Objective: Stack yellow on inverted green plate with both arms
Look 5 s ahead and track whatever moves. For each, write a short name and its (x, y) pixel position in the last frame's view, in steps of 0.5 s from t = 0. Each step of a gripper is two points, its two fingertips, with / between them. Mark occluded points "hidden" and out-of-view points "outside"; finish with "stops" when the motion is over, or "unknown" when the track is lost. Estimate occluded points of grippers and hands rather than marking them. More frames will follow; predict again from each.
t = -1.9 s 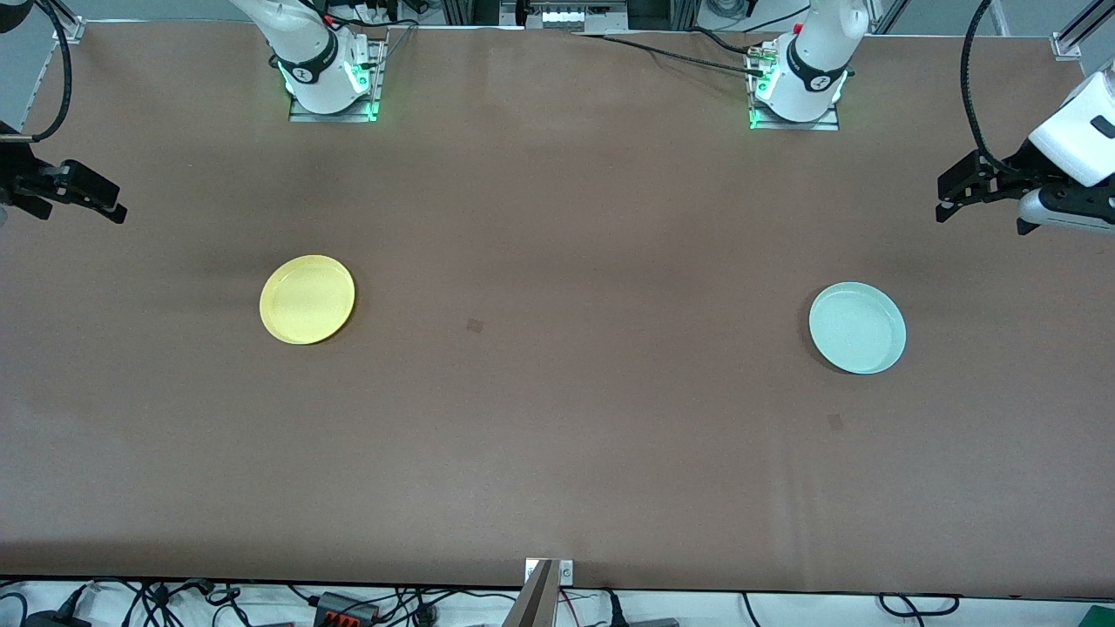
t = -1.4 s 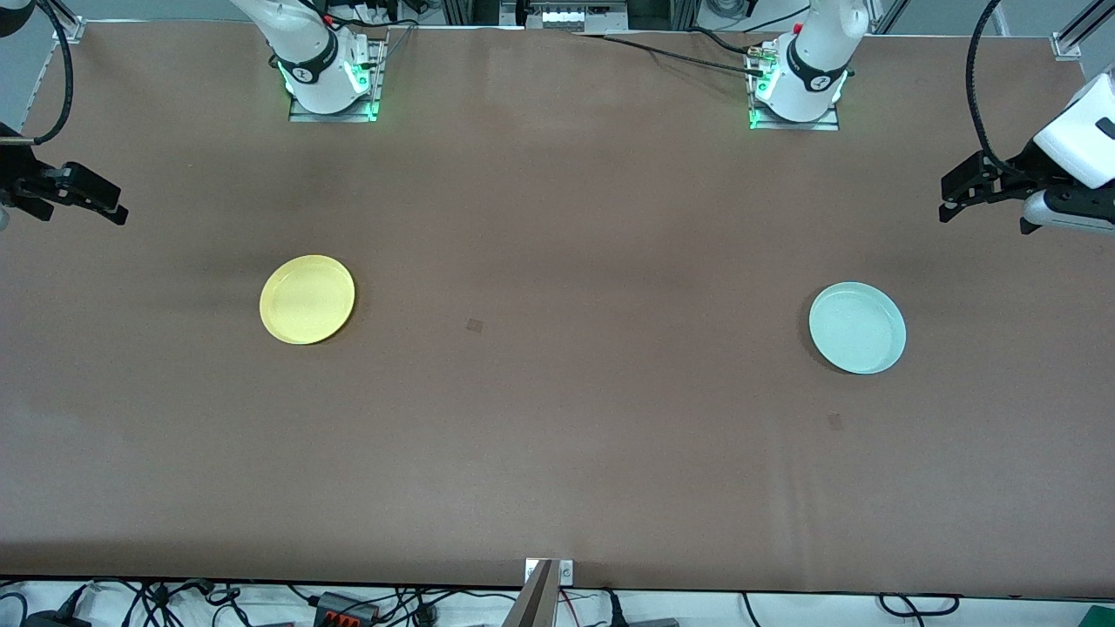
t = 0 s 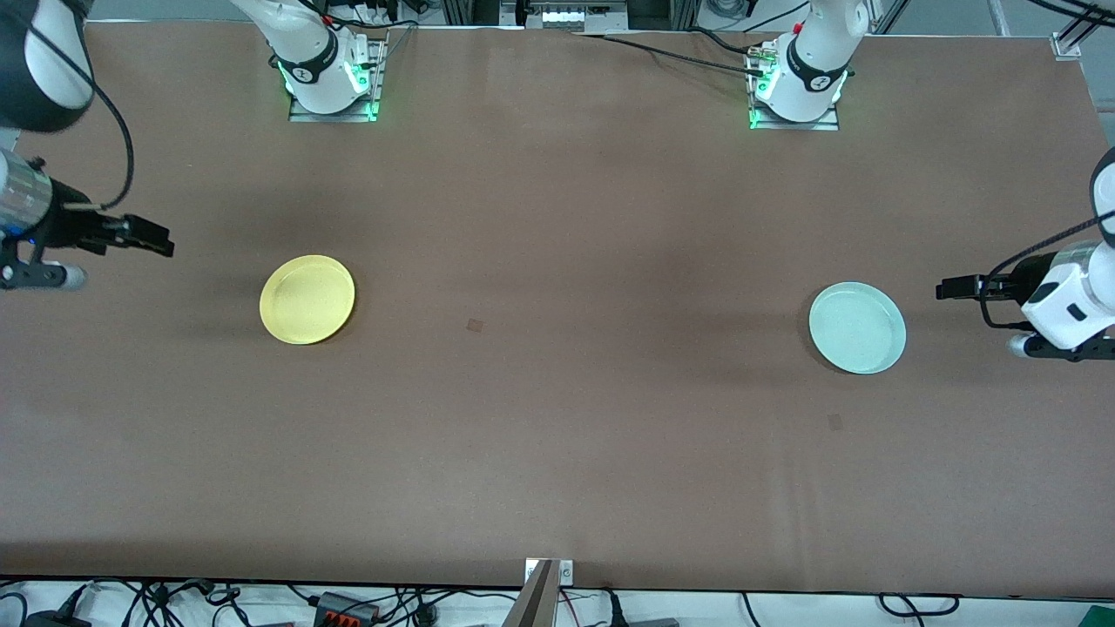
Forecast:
yellow plate: (307, 300) (307, 300) (307, 300) (307, 300) (307, 300) (307, 300) (307, 300) (305, 300) (297, 302) (259, 315) (267, 330)
pale green plate: (857, 327) (857, 327) (857, 327) (857, 327) (853, 326) (846, 332) (838, 342) (785, 323) (731, 308) (690, 308) (662, 308)
robot's left gripper: (939, 293)/(994, 294) (921, 320)/(969, 323) (898, 317)/(937, 322) (888, 318)/(916, 324) (888, 325)/(896, 326) (894, 335)/(895, 335) (889, 342)/(890, 342) (841, 317)/(842, 317) (766, 288)/(768, 287) (709, 283)/(710, 282) (675, 276)/(676, 275)
robot's right gripper: (107, 250)/(169, 252) (162, 277)/(214, 279) (198, 286)/(244, 289) (219, 291)/(263, 294) (234, 296)/(275, 300) (244, 294)/(278, 299) (254, 293)/(272, 296) (259, 293)/(268, 294) (256, 292)/(258, 293) (208, 301)/(209, 301) (223, 317)/(224, 317)

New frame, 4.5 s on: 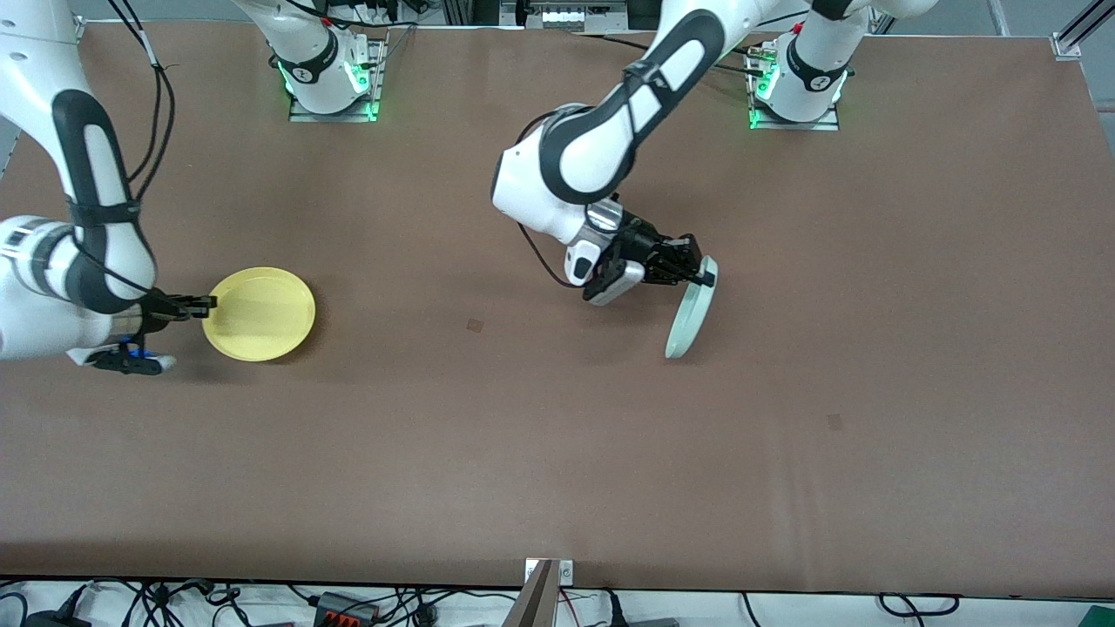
yellow plate: (260, 313) (264, 330) (314, 336) (333, 331) (352, 326) (373, 321) (432, 324) (517, 332) (589, 324) (619, 318) (624, 315)
pale green plate: (692, 308) (663, 308) (655, 305) (645, 305) (635, 306) (625, 307) (625, 307) (625, 307) (625, 307) (625, 307) hidden
robot's left gripper: (713, 283)/(714, 282) (676, 276)/(677, 276) (666, 271)/(667, 270) (634, 284)/(648, 272) (584, 282)/(620, 264) (561, 284)/(603, 267) (600, 297)/(648, 281) (676, 302)/(731, 298) (768, 306)/(832, 309) (840, 273)/(908, 280) (883, 273)/(949, 283)
robot's right gripper: (212, 301)/(213, 301) (219, 317)/(220, 317) (274, 326)/(275, 326) (321, 320)/(322, 320) (298, 318)/(299, 318) (322, 316)/(323, 316) (376, 322)/(377, 322) (470, 320)/(471, 320) (548, 310)/(549, 310) (578, 296)/(579, 296) (586, 290)/(587, 291)

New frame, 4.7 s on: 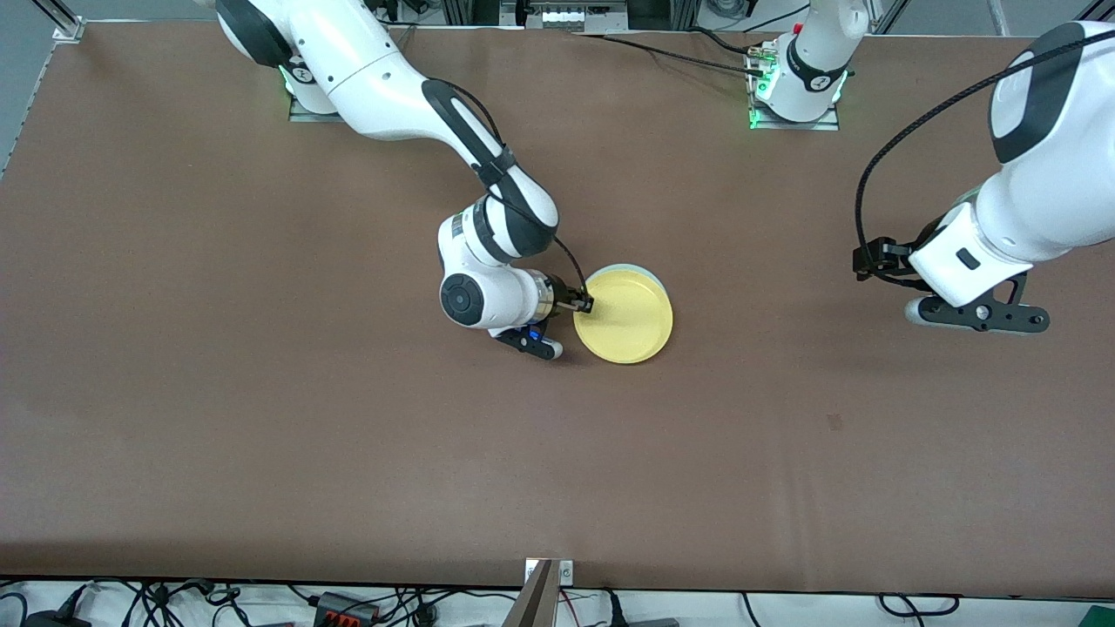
robot's left gripper: (860, 274)/(928, 281) (901, 266)/(968, 275) (905, 239)/(976, 249) stops
robot's right gripper: (580, 295)/(581, 295) (585, 290)/(586, 290) (585, 288)/(586, 288) (584, 287)/(585, 288) (579, 287)/(587, 291) (487, 316)/(526, 335) (334, 338)/(385, 351) (194, 340)/(249, 350) (115, 325)/(174, 336) (14, 266)/(81, 279) (10, 257)/(82, 269)

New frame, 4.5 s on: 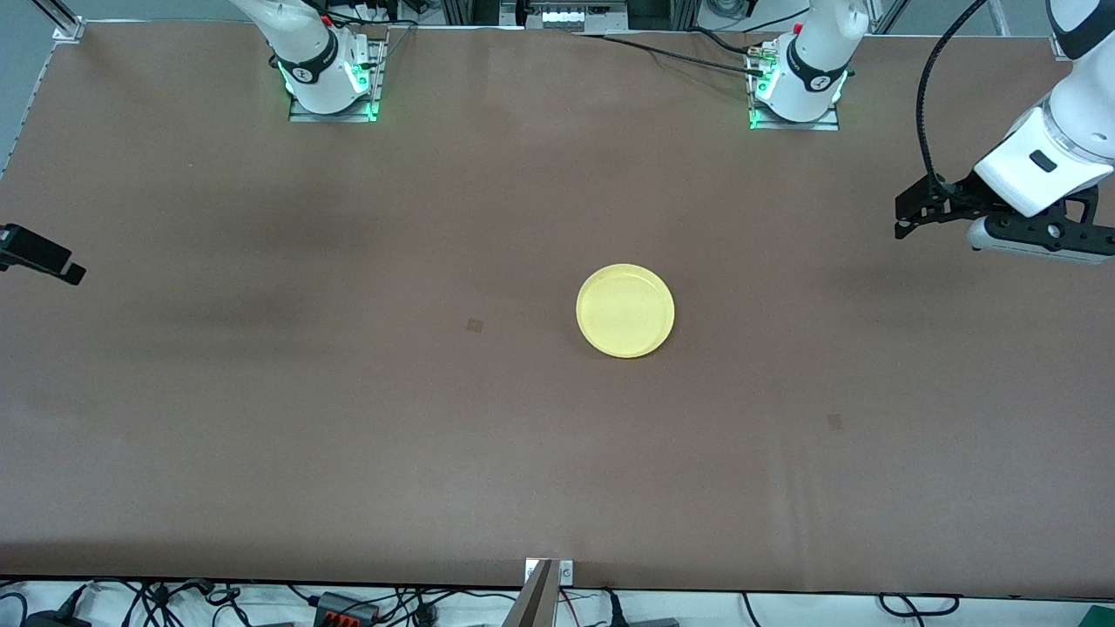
robot's right gripper: (11, 264)/(78, 277) (12, 256)/(84, 267) (40, 226)/(108, 235) (43, 220)/(112, 229) (54, 222)/(124, 228) (52, 222)/(123, 229) (53, 223)/(123, 229) (60, 220)/(130, 225) (57, 207)/(128, 211) (62, 205)/(132, 209) (65, 201)/(134, 205)

